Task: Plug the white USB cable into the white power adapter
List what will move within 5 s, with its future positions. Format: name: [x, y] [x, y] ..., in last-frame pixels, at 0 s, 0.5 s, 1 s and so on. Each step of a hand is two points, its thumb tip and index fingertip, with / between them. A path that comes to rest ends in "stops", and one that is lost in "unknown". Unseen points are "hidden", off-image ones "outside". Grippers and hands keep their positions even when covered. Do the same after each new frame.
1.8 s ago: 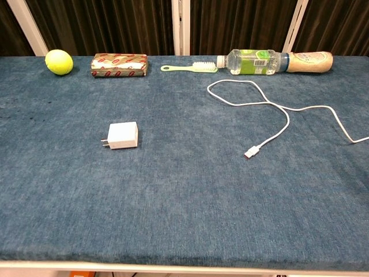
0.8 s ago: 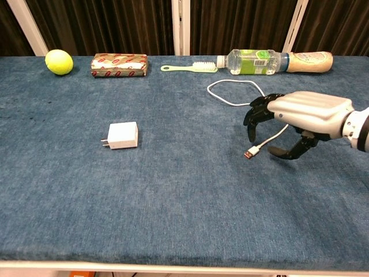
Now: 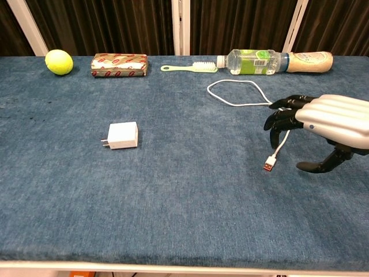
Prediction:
white USB cable: [283, 111] [283, 111] [283, 111] [283, 111] [283, 109] [283, 106] [283, 102] [285, 101] [286, 102] [286, 102] [282, 102]
white power adapter: [122, 136] [122, 136] [122, 136] [122, 136] [122, 136] [122, 136] [122, 136] [122, 136] [122, 137] [122, 134] [125, 119]
left robot hand: outside outside outside outside outside [0, 118]/[10, 79] [80, 146]/[109, 108] [109, 156]/[132, 126] [114, 155]/[137, 128] [116, 146]/[130, 123] [123, 131]/[130, 107]
right robot hand: [297, 166]/[274, 148] [288, 166]/[268, 152] [277, 164]/[265, 159] [274, 162]/[268, 159] [280, 152]/[274, 149] [292, 130]/[287, 126] [308, 92]/[302, 86] [320, 84]/[314, 77] [324, 87]/[318, 81] [322, 89]/[317, 83] [285, 93]/[279, 87]

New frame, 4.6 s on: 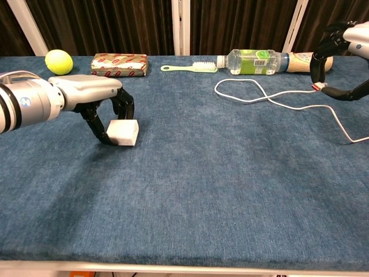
white USB cable: [286, 102] [281, 103] [274, 102] [263, 101] [261, 101] [261, 101] stops
white power adapter: [122, 132] [126, 116] [134, 102] [146, 94] [153, 93] [158, 95] [159, 96] [160, 96] [162, 97] stops
left robot hand: [117, 144]/[129, 121] [125, 127]/[130, 104] [135, 114]/[135, 90] [149, 106]/[146, 82] [156, 105]/[152, 81] [160, 107]/[157, 83] [162, 108]/[159, 83] [163, 108]/[160, 84] [164, 109]/[161, 86] stops
right robot hand: [322, 89]/[316, 83] [275, 93]/[270, 87] [229, 96]/[225, 90] [190, 95]/[187, 89] [183, 94]/[181, 88] [182, 94]/[180, 87] [183, 96]/[180, 89] [182, 98]/[180, 91] [181, 99]/[179, 93] [181, 100]/[179, 94] [185, 101]/[181, 94]

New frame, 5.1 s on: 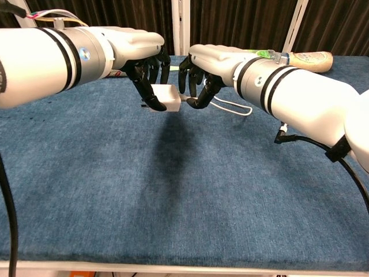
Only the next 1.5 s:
white power adapter: [164, 98] [164, 97] [163, 99] [154, 102]
left robot hand: [166, 109]/[163, 86] [166, 108]/[163, 85] [165, 110]/[164, 87] [156, 114]/[156, 90]
right robot hand: [187, 100]/[182, 93] [189, 100]/[187, 96] [187, 100]/[185, 96] [204, 104]/[198, 83]

